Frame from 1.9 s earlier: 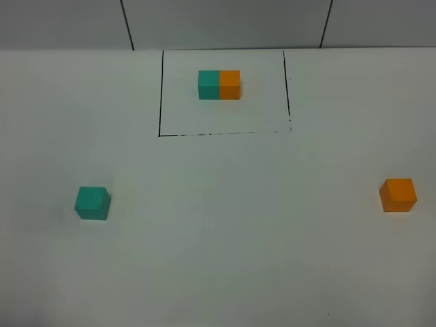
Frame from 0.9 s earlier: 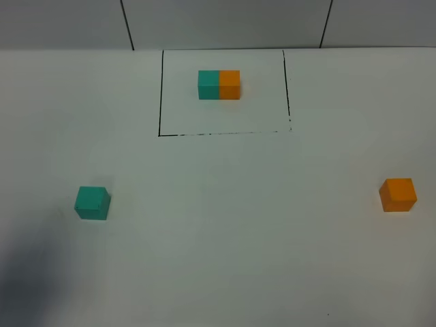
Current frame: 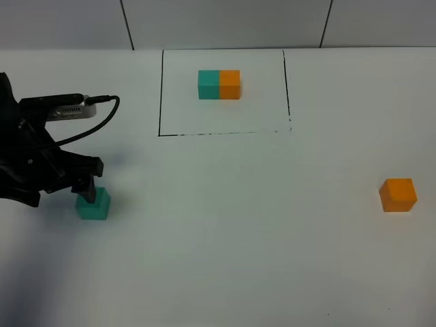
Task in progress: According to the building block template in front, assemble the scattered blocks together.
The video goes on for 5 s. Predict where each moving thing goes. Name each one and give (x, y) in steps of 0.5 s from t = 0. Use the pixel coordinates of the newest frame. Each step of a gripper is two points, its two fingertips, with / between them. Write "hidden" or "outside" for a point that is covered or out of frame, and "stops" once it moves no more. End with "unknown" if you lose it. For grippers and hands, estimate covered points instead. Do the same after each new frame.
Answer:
teal cube: (93, 203) (93, 203) (93, 203) (93, 203) (116, 179) (182, 161) (228, 154) (235, 151) stops
left gripper: (91, 202)/(35, 206) (117, 198)/(63, 199) (117, 206)/(65, 206) (111, 209)/(72, 208) (128, 187)/(103, 178) (192, 175)/(175, 156) (232, 174)/(226, 151) (234, 173)/(234, 148) (234, 174)/(234, 148) (251, 148)/(236, 133) (143, 100)/(118, 83)

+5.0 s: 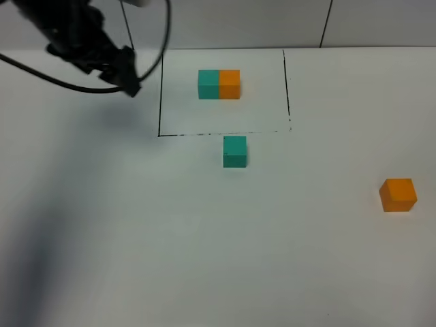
left gripper: (134, 95)/(108, 79) (31, 113)/(0, 109) outside outside outside outside outside outside outside outside outside
right gripper: outside outside outside outside outside outside outside outside outside (391, 204)/(435, 206) (376, 197)/(428, 195)

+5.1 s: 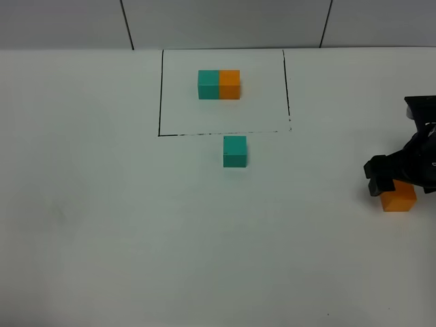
orange cube: (398, 195) (399, 195) (379, 183) (296, 147) (271, 150) (264, 152) (262, 151) (261, 151) (260, 151) stops
right gripper: (373, 196)/(426, 193) (380, 211)/(413, 209) (366, 204)/(392, 185) (313, 173)/(307, 148) (288, 170)/(282, 146) (281, 173)/(275, 148) (278, 172)/(273, 148) (275, 172)/(271, 147) (274, 174)/(270, 149) (273, 175)/(267, 150) (278, 161)/(278, 137)

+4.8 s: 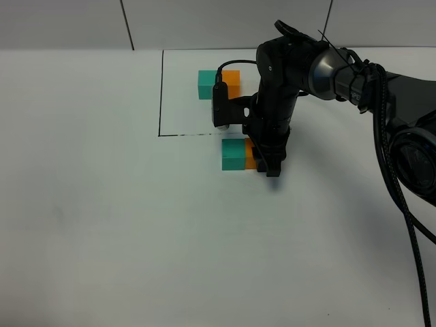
right gripper: (272, 176)/(266, 151) (291, 128)/(302, 109) (344, 95)/(365, 80) (400, 122)/(412, 113) outside outside outside outside outside outside outside

